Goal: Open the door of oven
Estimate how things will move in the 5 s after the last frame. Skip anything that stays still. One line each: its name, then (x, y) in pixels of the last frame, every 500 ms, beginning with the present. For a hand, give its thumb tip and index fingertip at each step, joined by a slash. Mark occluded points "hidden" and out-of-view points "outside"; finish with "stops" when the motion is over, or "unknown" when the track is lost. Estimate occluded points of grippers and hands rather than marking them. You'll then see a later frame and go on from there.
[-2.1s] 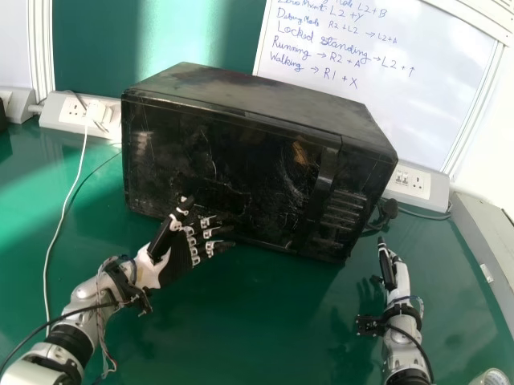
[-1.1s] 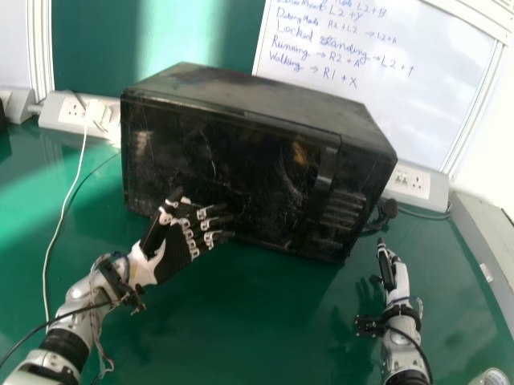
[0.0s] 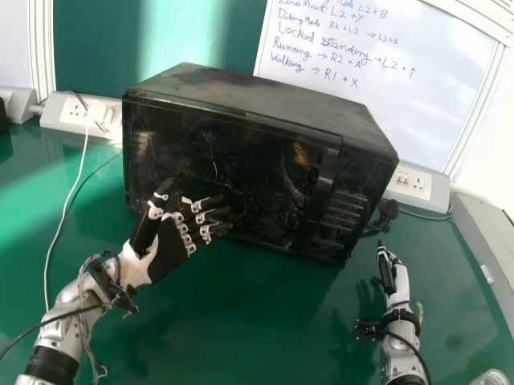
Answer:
left robot hand: (172, 179)/(223, 197) (168, 168)/(224, 187) (167, 166)/(225, 183) (172, 160)/(228, 178) (178, 154)/(232, 174) (190, 150)/(239, 170) (207, 151)/(250, 172) (226, 153)/(263, 175) (246, 155)/(278, 178) (260, 154)/(288, 177) (270, 150)/(295, 175)
right robot hand: (380, 240)/(385, 249) (378, 237)/(385, 249) (380, 240)/(385, 250) (380, 241)/(385, 251) (381, 243)/(385, 252) (381, 246)/(385, 253) (380, 248)/(383, 254) (379, 247)/(378, 254) stops

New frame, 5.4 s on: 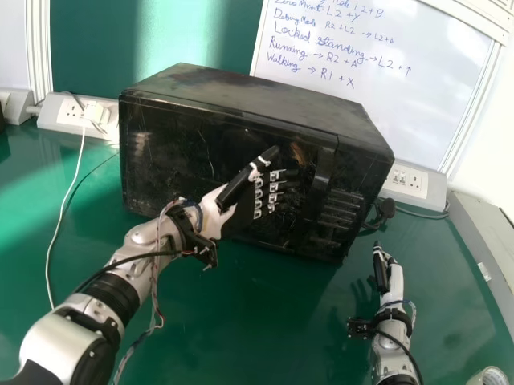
black microwave oven door: (224, 173) (224, 173) (224, 173) (224, 173) (224, 173) (224, 174) (225, 175) (228, 176) (231, 178) (234, 179) (237, 181)
left robot hand: (278, 148)/(300, 172) (289, 152)/(305, 177) (299, 156)/(309, 181) (308, 161)/(313, 186) (314, 167)/(317, 190) (318, 170)/(321, 194) (320, 168)/(324, 196) (322, 169)/(328, 201) (324, 170)/(333, 205) (327, 172)/(337, 210) (330, 174)/(341, 214)

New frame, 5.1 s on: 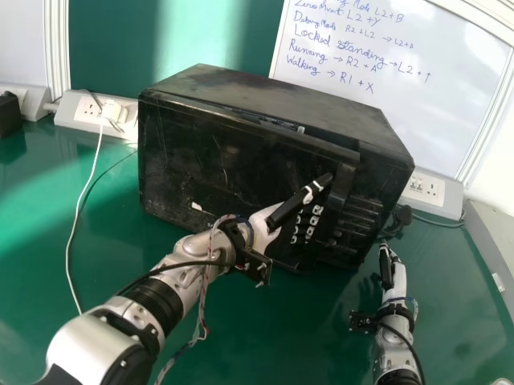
black microwave oven door: (238, 181) (243, 184) (245, 185) (247, 186) (248, 188) (251, 190) (252, 192) (253, 194) (253, 196) (250, 199) (247, 201)
left robot hand: (331, 175)/(342, 215) (335, 180)/(347, 225) (337, 182)/(348, 230) (338, 185)/(349, 234) (339, 189)/(349, 239) (340, 194)/(350, 245) (340, 199)/(349, 250) (337, 204)/(347, 256) (335, 211)/(343, 264) (329, 221)/(334, 274) (323, 232)/(324, 286)
right robot hand: (383, 240)/(387, 248) (383, 240)/(387, 248) (384, 240)/(387, 248) (385, 242)/(388, 249) (387, 245)/(390, 250) (390, 246)/(393, 251) (391, 247)/(394, 252) stops

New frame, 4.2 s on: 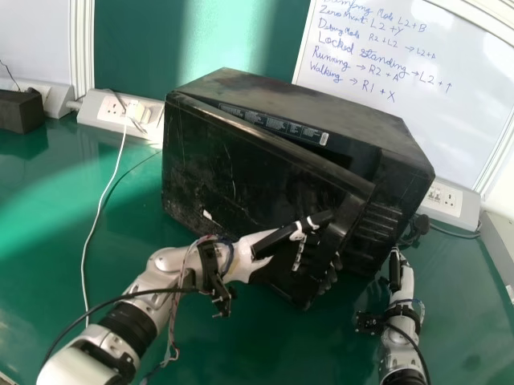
black microwave oven door: (252, 197) (249, 200) (243, 202) (236, 204) (231, 206) (226, 208) (222, 209) (216, 210) (209, 211) (201, 211) (190, 209)
left robot hand: (333, 214)/(341, 267) (327, 225)/(330, 279) (320, 237)/(316, 288) (314, 247)/(294, 295) (306, 252)/(272, 302) (296, 257)/(255, 306) (284, 258)/(241, 309) (267, 251)/(228, 309) (253, 250)/(216, 309) (235, 249)/(202, 309) (222, 242)/(192, 304)
right robot hand: (394, 248)/(398, 253) (394, 248)/(398, 253) (392, 247)/(396, 252) (389, 246)/(392, 251) (387, 245)/(390, 250) (385, 245)/(390, 249) (385, 244)/(389, 249) (382, 243)/(386, 248) (380, 242)/(384, 245) (378, 240)/(381, 241) (377, 240)/(379, 238)

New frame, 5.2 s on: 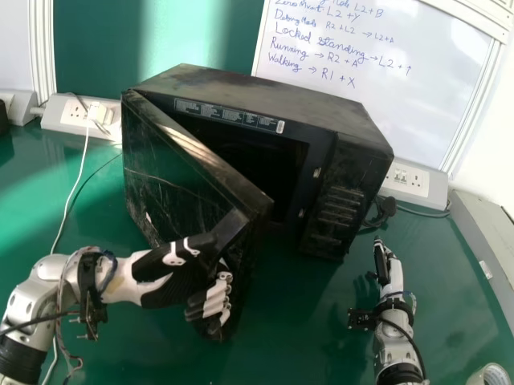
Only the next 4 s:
black microwave oven door: (185, 208) (175, 208) (158, 205) (139, 205) (123, 208) (115, 209) (108, 204) (96, 196) (84, 188)
left robot hand: (217, 238)/(188, 302) (201, 240)/(175, 304) (177, 233)/(153, 299) (137, 237)/(136, 306) (76, 241)/(108, 311) (37, 240)/(87, 311) outside outside outside
right robot hand: (377, 240)/(378, 237) (377, 240)/(378, 237) (376, 241)/(377, 239) (378, 241)/(380, 240) (379, 241)/(380, 239) (378, 241)/(379, 239) (377, 243)/(379, 241) (376, 245)/(379, 244) (375, 247)/(379, 248)

